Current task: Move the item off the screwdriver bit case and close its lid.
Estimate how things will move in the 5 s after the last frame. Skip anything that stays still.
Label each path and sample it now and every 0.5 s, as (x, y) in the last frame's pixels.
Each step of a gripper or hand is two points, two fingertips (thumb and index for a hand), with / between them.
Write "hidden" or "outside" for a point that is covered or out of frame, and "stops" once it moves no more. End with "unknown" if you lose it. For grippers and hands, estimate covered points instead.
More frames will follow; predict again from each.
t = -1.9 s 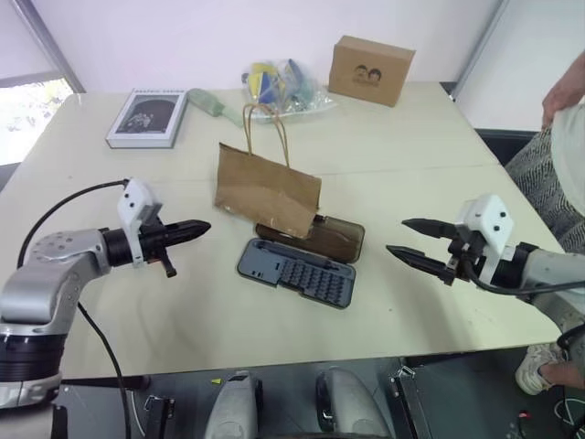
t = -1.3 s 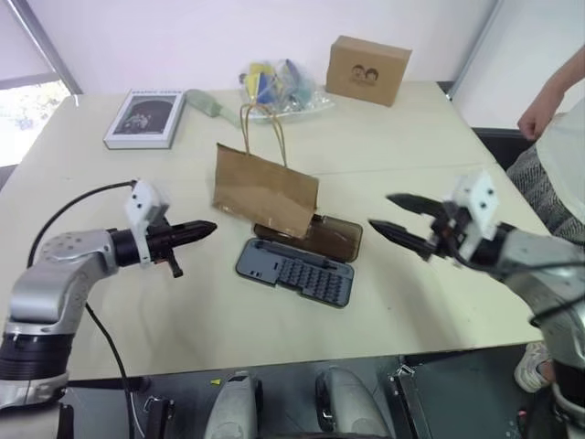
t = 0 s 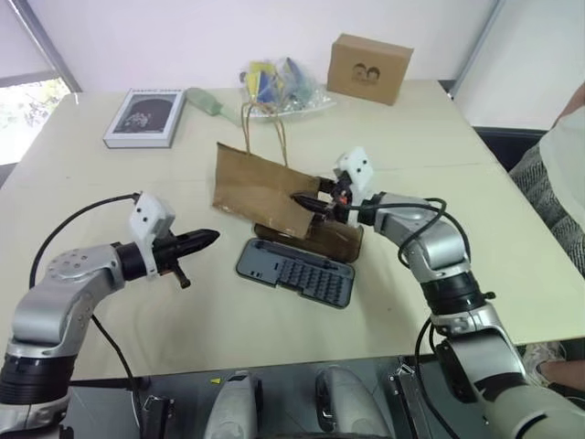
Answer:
brown paper bag: (267, 187) (321, 164) (390, 136) (408, 136) (412, 138) stops
screwdriver bit case with tinted lid: (301, 257) (299, 255) (297, 253) (297, 252) (297, 252) (297, 252) (297, 252) (297, 252) (297, 252) (294, 250) (288, 252)
left gripper: (220, 233)/(218, 237) (225, 232)/(222, 236) (231, 232)/(228, 236) (234, 232)/(231, 236) (238, 232)/(235, 235) (241, 231)/(238, 234) (241, 227)/(238, 230) (227, 228)/(225, 231) (231, 241)/(229, 244) stops
right gripper: (300, 180)/(290, 196) (344, 170)/(339, 173) (398, 149)/(395, 152) (424, 145)/(415, 151) (447, 140)/(428, 150) (445, 148)/(418, 166) (359, 198)/(334, 231) (348, 203)/(325, 232) (353, 214)/(334, 241) (346, 216)/(335, 232) (333, 226)/(331, 229)
human hand: (557, 126)/(551, 131) (553, 125)/(546, 129) (545, 124)/(537, 128) (541, 120)/(533, 124) (542, 117)/(534, 121) (541, 117)/(533, 120) (535, 122)/(526, 126) stops

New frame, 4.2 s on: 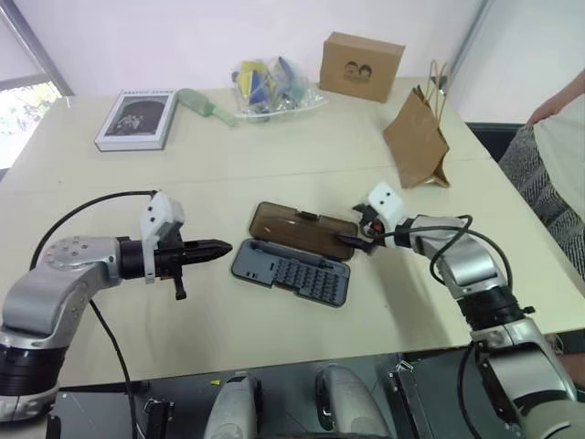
screwdriver bit case with tinted lid: (297, 252) (293, 248) (283, 262) (279, 271) (283, 268) (287, 270) (290, 272) (294, 271) stops
left gripper: (233, 246)/(230, 249) (232, 242)/(229, 245) (231, 239)/(229, 242) (233, 240)/(230, 243) (234, 241)/(232, 244) (235, 240)/(233, 243) (236, 239)/(233, 242) (238, 240)/(235, 243) (242, 242)/(240, 245) (254, 249)/(251, 252) (256, 279)/(253, 282)
right gripper: (352, 209)/(335, 236) (341, 220)/(335, 230) (323, 228)/(322, 230) (307, 225)/(307, 227) (304, 219)/(304, 222) (308, 219)/(308, 222) (313, 220)/(312, 223) (318, 220)/(317, 224) (324, 209)/(324, 225) (332, 178)/(328, 213) (345, 181)/(329, 208)

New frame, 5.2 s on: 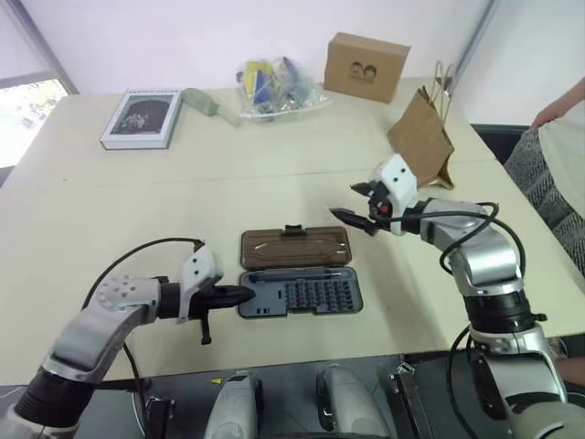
screwdriver bit case with tinted lid: (300, 272) (300, 272) (300, 272) (296, 270) (293, 268) (291, 264) (292, 262) (297, 262) stops
left gripper: (256, 293)/(253, 295) (260, 291)/(257, 294) (259, 292)/(256, 294) (254, 292)/(251, 294) (255, 292)/(252, 294) (257, 290)/(255, 293) (261, 287)/(259, 290) (263, 274)/(261, 277) (266, 259)/(263, 262) (271, 219)/(267, 223) (262, 182)/(259, 186)
right gripper: (350, 187)/(329, 209) (341, 213)/(325, 239) (339, 210)/(325, 236) (332, 223)/(328, 231) (329, 223)/(328, 226) (330, 215)/(329, 218) (334, 213)/(334, 217) (340, 216)/(340, 219) (343, 219)/(343, 222) stops

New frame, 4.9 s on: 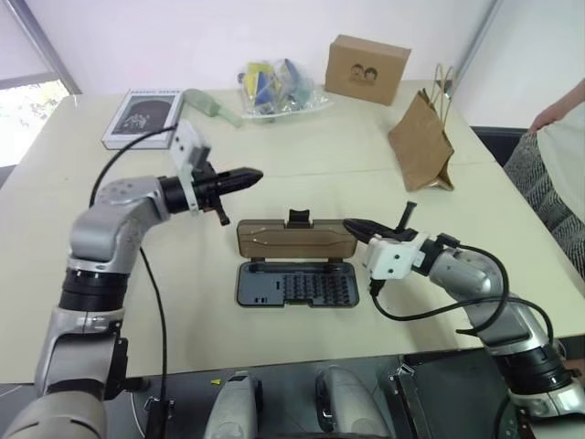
screwdriver bit case with tinted lid: (299, 262) (299, 262) (299, 262) (299, 262) (299, 268) (300, 277) (301, 284) stops
left gripper: (263, 173)/(261, 177) (255, 217)/(252, 221) (255, 227)/(252, 231) (255, 228)/(252, 231) (250, 235)/(248, 239) (243, 254)/(240, 257) (240, 241)/(238, 244) (276, 219)/(274, 222) (287, 239)/(284, 241) (293, 248)/(290, 250) (298, 257)/(295, 259)
right gripper: (343, 220)/(343, 223) (344, 220)/(344, 222) (344, 219)/(344, 222) (355, 211)/(350, 249) (392, 199)/(379, 235) (403, 211)/(395, 233) (403, 228)/(400, 232) (333, 270)/(330, 273) (308, 306)/(306, 309) (295, 310)/(293, 314) (291, 308)/(290, 311)

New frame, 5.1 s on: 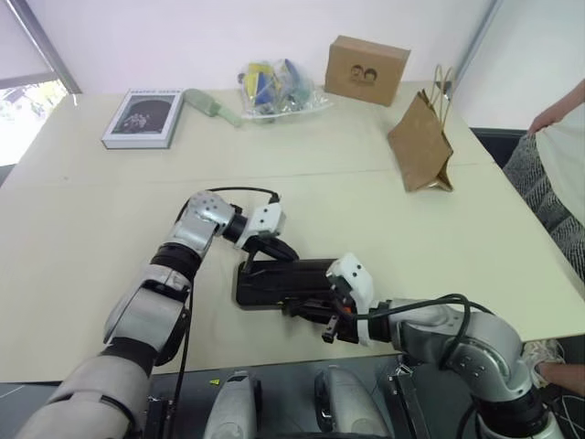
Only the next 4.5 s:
brown paper bag: (420, 143) (420, 147) (419, 151) (419, 153) (419, 153) (420, 153) (423, 155) (422, 154) (421, 153) (435, 153)
screwdriver bit case with tinted lid: (298, 284) (298, 286) (299, 287) (299, 287) (299, 288) (301, 289) (303, 290) (302, 291) (301, 292) (311, 288)
left gripper: (299, 259)/(296, 261) (299, 260)/(296, 262) (298, 260)/(295, 263) (296, 262)/(294, 264) (292, 264)/(290, 266) (293, 265)/(291, 267) (295, 267)/(292, 269) (291, 268)/(288, 270) (289, 269)/(286, 271) (298, 259)/(296, 260)
right gripper: (291, 307)/(290, 311) (291, 307)/(290, 311) (291, 307)/(290, 310) (291, 307)/(290, 311) (291, 308)/(290, 312) (292, 308)/(291, 312) (294, 309)/(293, 313) (296, 310)/(295, 314) (296, 312)/(295, 315) (313, 307)/(312, 311)
human hand: (536, 130)/(527, 135) (533, 135)/(525, 140) (531, 141)/(523, 145) (530, 143)/(521, 148) (528, 144)/(519, 149) (532, 145)/(524, 151) (537, 146)/(528, 152) (535, 145)/(527, 151) (533, 144)/(525, 149) (551, 147)/(542, 152)

